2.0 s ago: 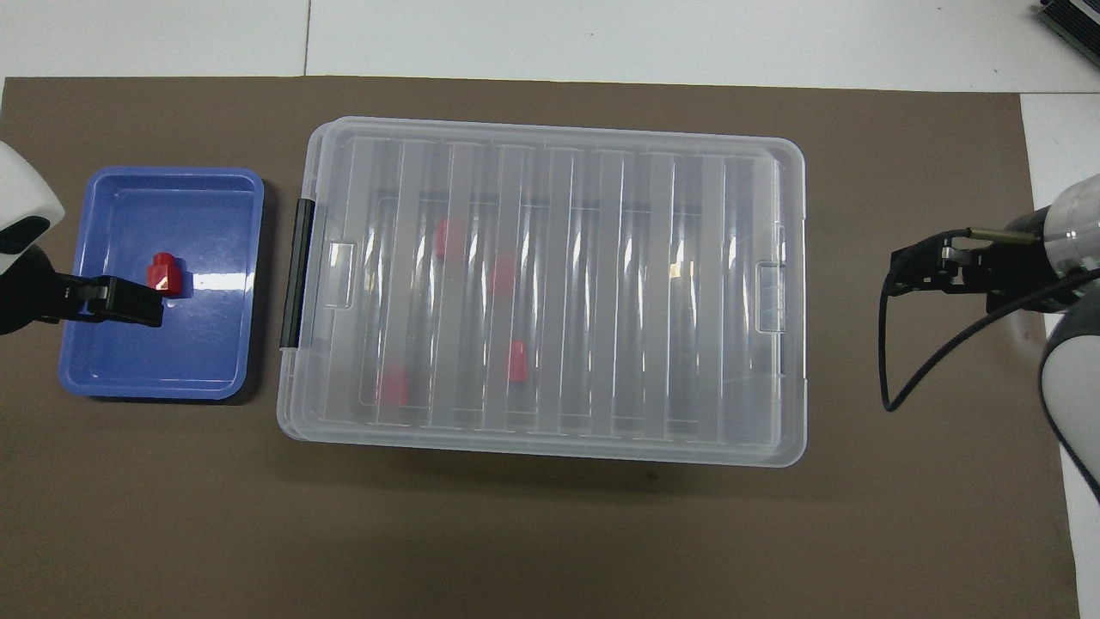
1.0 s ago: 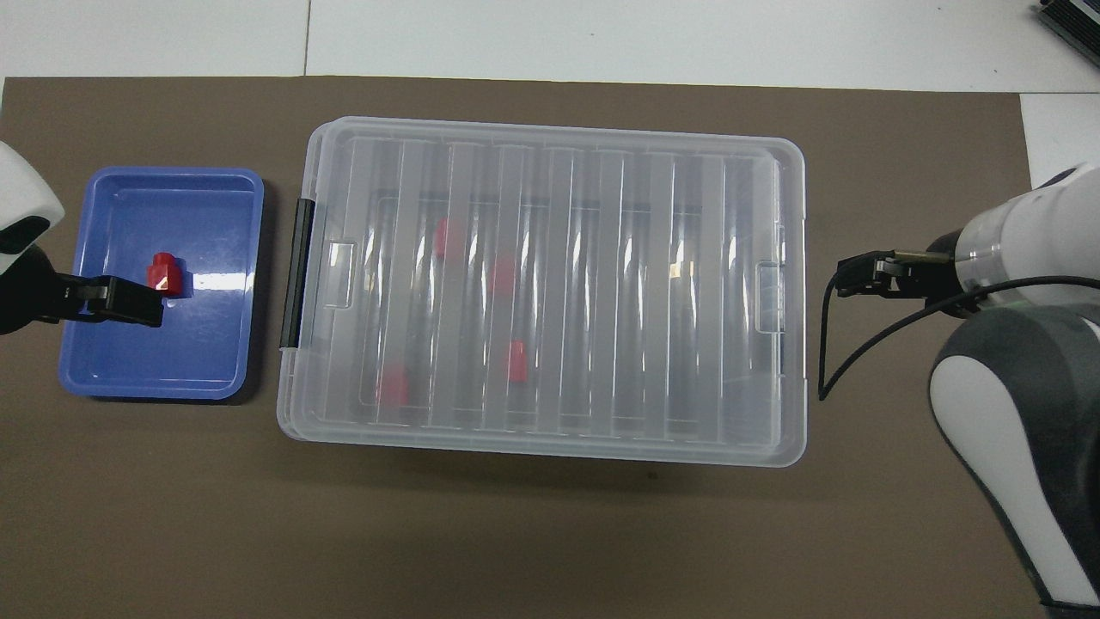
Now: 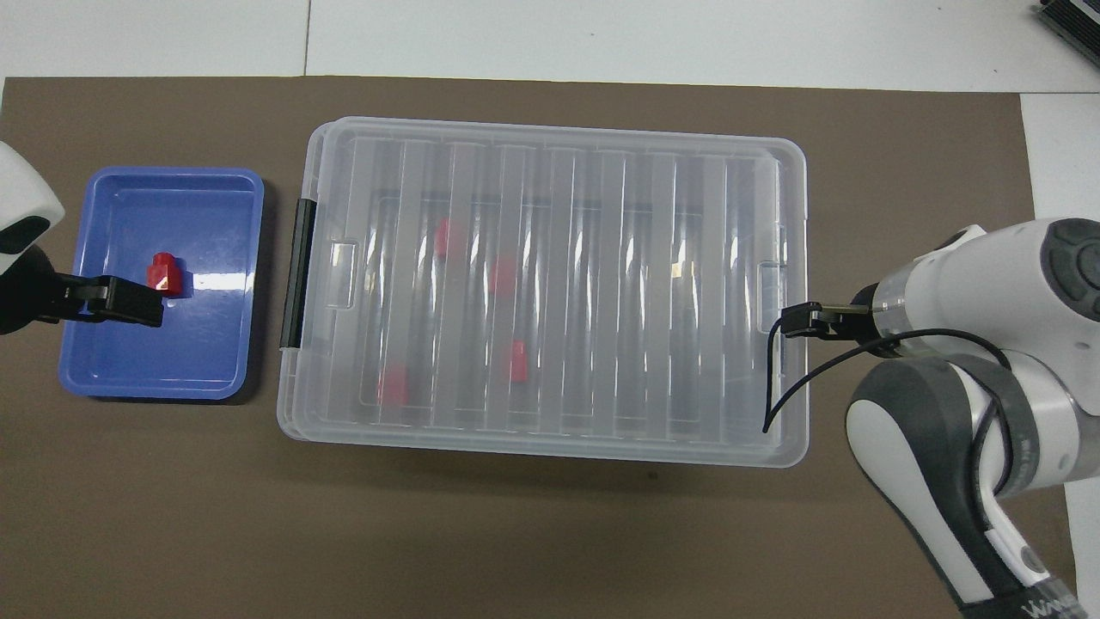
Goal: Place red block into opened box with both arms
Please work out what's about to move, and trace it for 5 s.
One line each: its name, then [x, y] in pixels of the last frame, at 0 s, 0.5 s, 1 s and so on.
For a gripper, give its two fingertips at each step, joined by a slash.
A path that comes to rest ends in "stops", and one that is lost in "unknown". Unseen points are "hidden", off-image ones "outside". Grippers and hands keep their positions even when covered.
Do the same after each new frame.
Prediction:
clear ribbed plastic lid: [555, 291] [610, 294] [665, 296] [718, 299] [743, 301] stops
red block: [165, 273] [165, 273] [165, 273] [165, 273] [165, 273] [165, 273] [165, 273] [165, 273] [172, 272] [174, 265] [180, 243]
robot's left gripper: [151, 313]/[54, 311] [151, 313]/[54, 311] [151, 313]/[54, 311] [125, 295]/[28, 294] [131, 262]/[51, 260] [188, 284]/[124, 278] [189, 279]/[127, 272] [192, 278]/[132, 271] [184, 276]/[155, 273] [183, 267]/[162, 269] [185, 236]/[164, 247]
robot's right gripper: [859, 338]/[789, 330] [907, 339]/[837, 332] [959, 337]/[890, 333] [1020, 334]/[948, 334] [1046, 337]/[972, 337] [1091, 315]/[1007, 313] [1046, 289]/[951, 274] [1022, 296]/[928, 274] stops

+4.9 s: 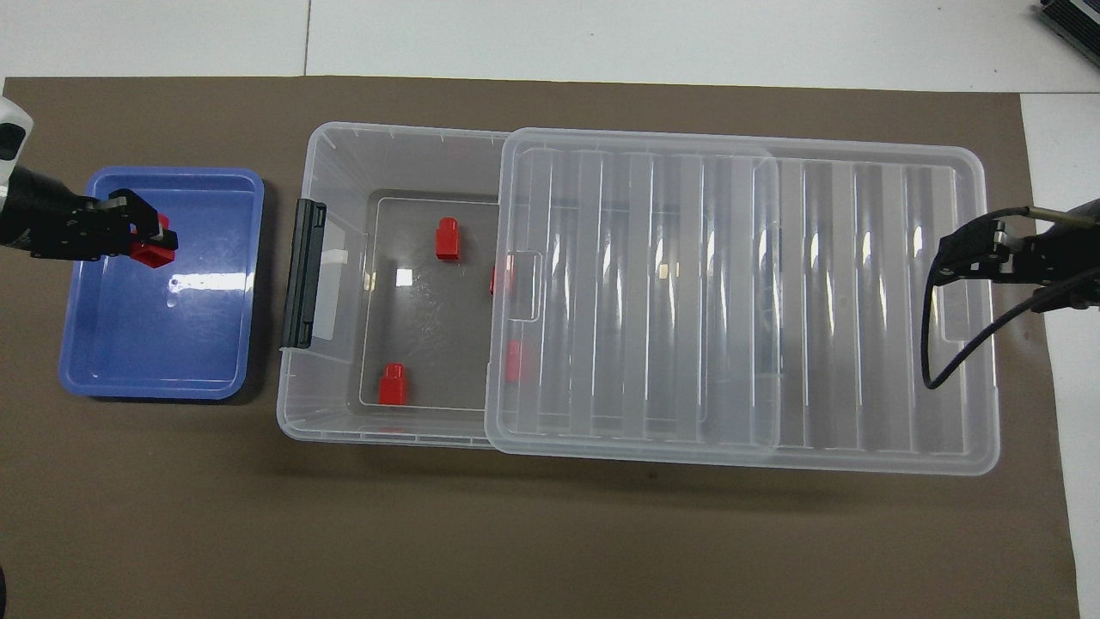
clear ribbed plastic lid: [744, 301] [744, 301] [744, 301] [744, 301] [744, 301] [744, 301] [742, 301] [714, 298] [643, 294] [593, 294] [565, 293]
red block: [151, 242] [333, 246] [387, 282] [421, 317] hidden hidden hidden [421, 318] stops
robot's left gripper: [167, 240]/[145, 249] [349, 231]/[325, 246] [431, 279]/[407, 288] [420, 314]/[398, 319] [432, 316]/[410, 321] [441, 314]/[401, 322] [426, 287]/[362, 306] [344, 273]/[261, 291] [120, 296]/[21, 294] [135, 305]/[40, 301] [133, 306]/[37, 302]
robot's right gripper: [1029, 300]/[936, 276] [1027, 300]/[934, 282] [1027, 301]/[933, 282] [1041, 288]/[959, 269] [1041, 298]/[1034, 295] [1030, 320]/[1030, 320] [1014, 317]/[1013, 317] [964, 308]/[963, 308] [886, 303]/[885, 303] [843, 307]/[842, 307] [812, 324]/[811, 324]

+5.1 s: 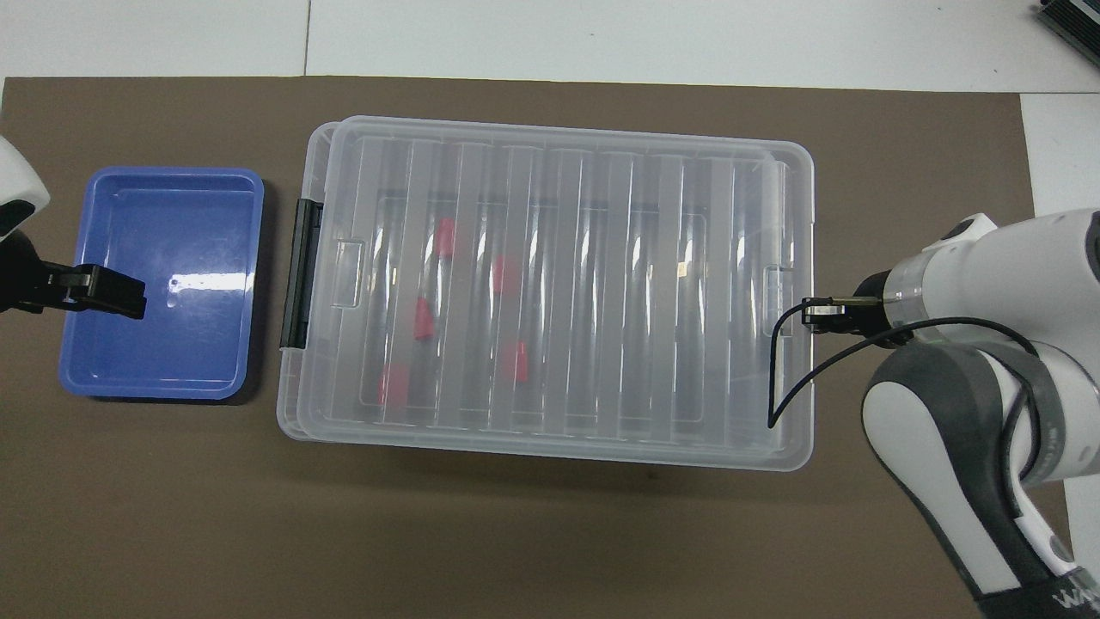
clear ribbed plastic lid: [562, 292] [559, 292] [553, 292] [543, 291] [535, 289] stops
robot's left gripper: [133, 306]/[37, 302] [142, 306]/[46, 300] [152, 307]/[58, 300] [141, 306]/[46, 301] [149, 303]/[54, 296] [133, 300]/[38, 295] [137, 300]/[41, 294] [138, 300]/[42, 294] [134, 294]/[37, 288] [137, 287]/[40, 281] [136, 277]/[39, 271]
robot's right gripper: [811, 325]/[810, 325] [808, 325]/[807, 325] [803, 325]/[803, 325] [796, 326]/[795, 326] [796, 319]/[795, 319] [851, 313]/[818, 309] [947, 309]/[866, 289] [1017, 297]/[928, 271] [1046, 298]/[950, 272] [1038, 308]/[942, 284] [1037, 308]/[942, 284]

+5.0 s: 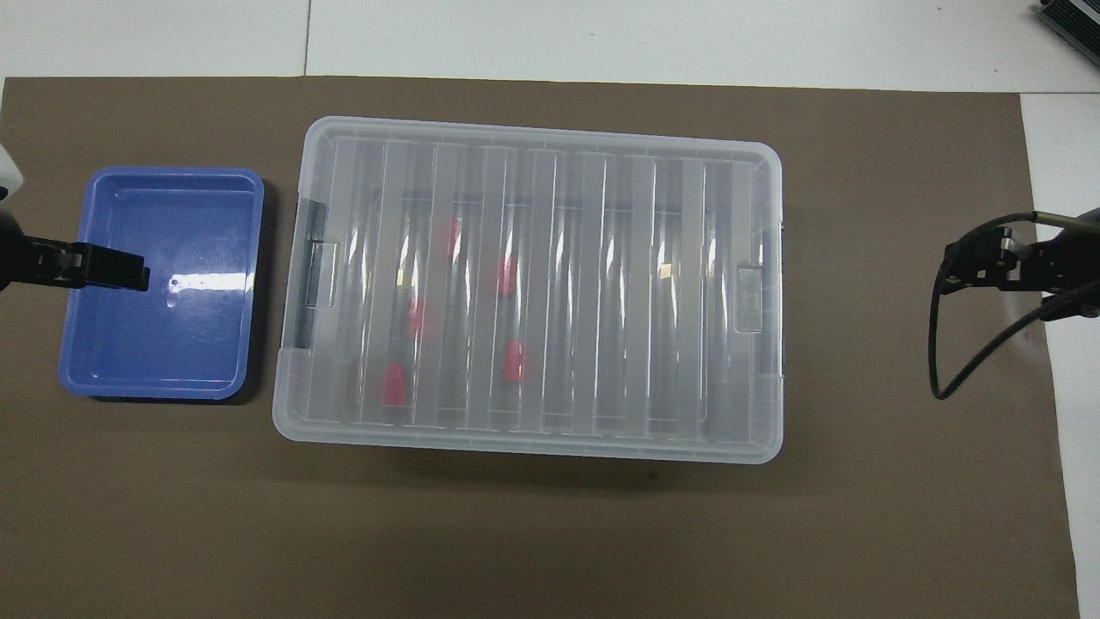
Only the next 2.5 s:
robot's left gripper: [136, 277]/[39, 271] [129, 268]/[30, 263] [118, 263]/[19, 260] [120, 269]/[21, 266] [125, 290]/[27, 286] [120, 291]/[22, 288]

